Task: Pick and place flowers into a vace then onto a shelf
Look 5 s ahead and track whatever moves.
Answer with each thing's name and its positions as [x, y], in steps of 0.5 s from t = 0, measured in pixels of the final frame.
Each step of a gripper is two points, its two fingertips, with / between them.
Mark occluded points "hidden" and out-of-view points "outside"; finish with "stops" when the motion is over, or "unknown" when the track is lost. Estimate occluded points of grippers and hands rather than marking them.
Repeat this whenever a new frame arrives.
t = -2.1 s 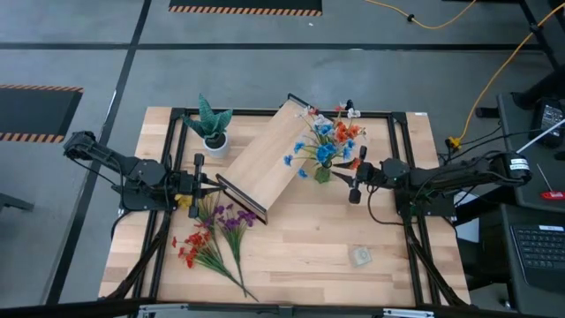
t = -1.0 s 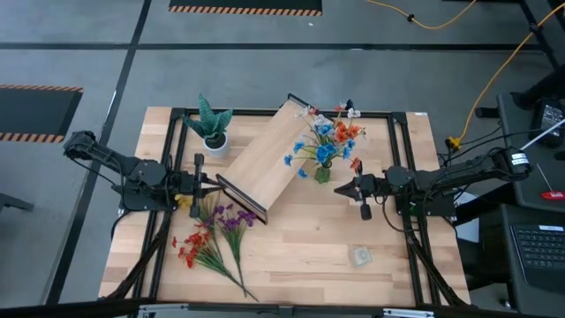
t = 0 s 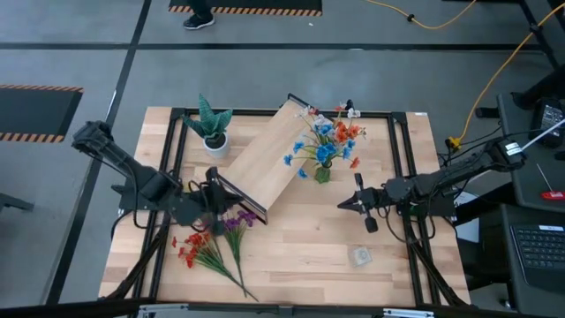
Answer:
robot's left gripper: [245, 199]/[245, 199] [250, 228]/[250, 228] [243, 239]/[243, 239] [241, 241]/[241, 241] [238, 247]/[238, 247] [233, 251]/[239, 254] [232, 250]/[242, 254] [229, 254]/[239, 257] [230, 256]/[240, 257] [231, 256]/[241, 258] [236, 257]/[241, 258]

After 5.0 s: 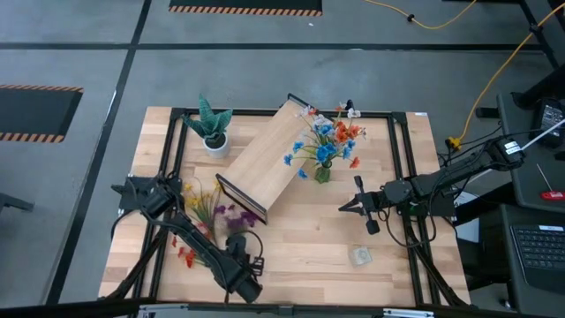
purple flower bunch: [237, 233] [240, 229] [244, 231] [266, 247] [297, 243] [331, 231] [339, 210] [340, 200] [340, 201] [342, 196] [342, 196]
robot's left gripper: [236, 257]/[240, 258] [230, 254]/[231, 255] [230, 260]/[230, 261] [250, 267]/[250, 268] [279, 256]/[279, 256] [313, 240]/[313, 240] [326, 214]/[326, 215] [329, 202]/[329, 202] [330, 205]/[330, 205] [331, 198]/[331, 198] [331, 197]/[331, 198]
robot's right gripper: [339, 210]/[339, 210] [339, 210]/[339, 210] [339, 210]/[339, 210] [340, 215]/[340, 215] [340, 215]/[340, 215] [340, 217]/[340, 217] [343, 212]/[343, 211] [336, 207]/[334, 198] [327, 207]/[325, 197] [323, 207]/[321, 197] [322, 204]/[322, 203]

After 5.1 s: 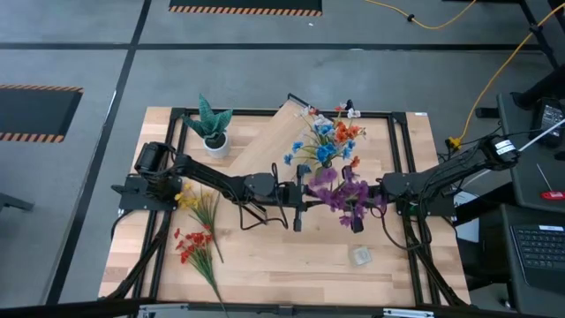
purple flower bunch: [342, 196] [345, 198] [353, 201] [372, 222] [385, 245] [387, 255] [384, 254] [381, 253] [378, 250] [372, 247] [367, 244]
robot's left gripper: [331, 197]/[331, 198] [328, 199]/[328, 205] [317, 215]/[317, 222] [312, 216]/[312, 216] stops
robot's right gripper: [322, 204]/[322, 203] [322, 205]/[322, 204] [333, 207]/[333, 206] [357, 229]/[357, 228] [368, 251]/[368, 250] [370, 257]/[370, 257] [366, 255]/[366, 255] [366, 254]/[366, 254] [361, 250]/[361, 249] [356, 244]/[356, 244] [355, 248]/[355, 244]

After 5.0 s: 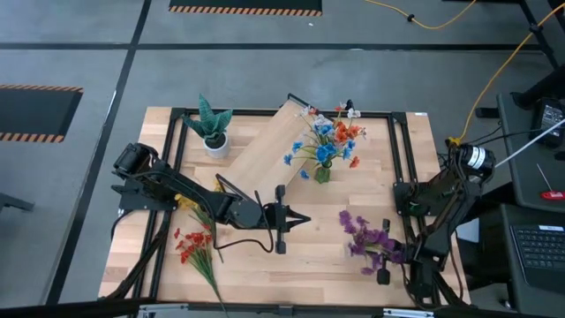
purple flower bunch: [367, 244] [355, 243] [349, 240] stops
robot's left gripper: [311, 219]/[311, 219] [311, 219]/[311, 219] [310, 221]/[310, 221] [289, 222]/[289, 222] [270, 225]/[270, 225] [262, 227]/[262, 227] [248, 242]/[248, 242] [218, 255]/[218, 255] [218, 279]/[218, 279] [217, 282]/[218, 282] [221, 272]/[223, 273]
robot's right gripper: [355, 248]/[355, 244] [359, 255]/[359, 246] [366, 247]/[365, 238] [364, 223]/[364, 222] [360, 214]/[360, 213] [353, 216]/[353, 216] [347, 211]/[347, 211] stops

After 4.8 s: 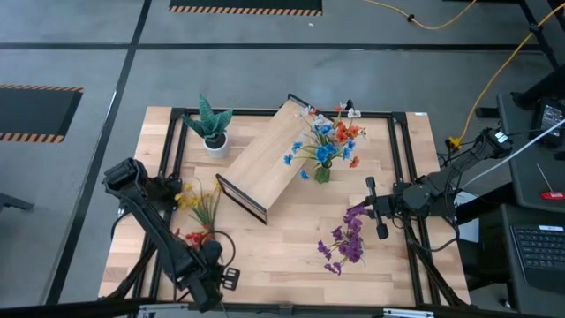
yellow flower bunch: [202, 210] [202, 210] [202, 210] [202, 210] [202, 210] [202, 210] [202, 210] [202, 210] [206, 209] [217, 206] [215, 196]
robot's left gripper: [221, 276]/[222, 276] [220, 268]/[226, 270] [217, 256]/[228, 258] [218, 248]/[229, 249] [215, 246]/[225, 247] [217, 245]/[227, 246] [214, 244]/[224, 245] [216, 243]/[227, 243] [223, 244]/[225, 245] [219, 247]/[219, 247] [213, 239]/[213, 239]

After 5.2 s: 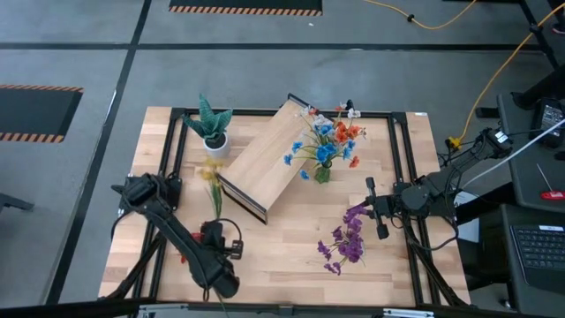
yellow flower bunch: [215, 193] [217, 190] [227, 212] [237, 235] [239, 239] stops
robot's left gripper: [215, 237]/[215, 237] [225, 231]/[225, 232] [245, 227]/[245, 227] [239, 234]/[239, 235] [254, 248]/[254, 249] [258, 247]/[259, 248] [252, 246]/[257, 255] [241, 246]/[245, 257] [241, 246]/[245, 257] [239, 242]/[242, 252] [241, 245]/[242, 250]

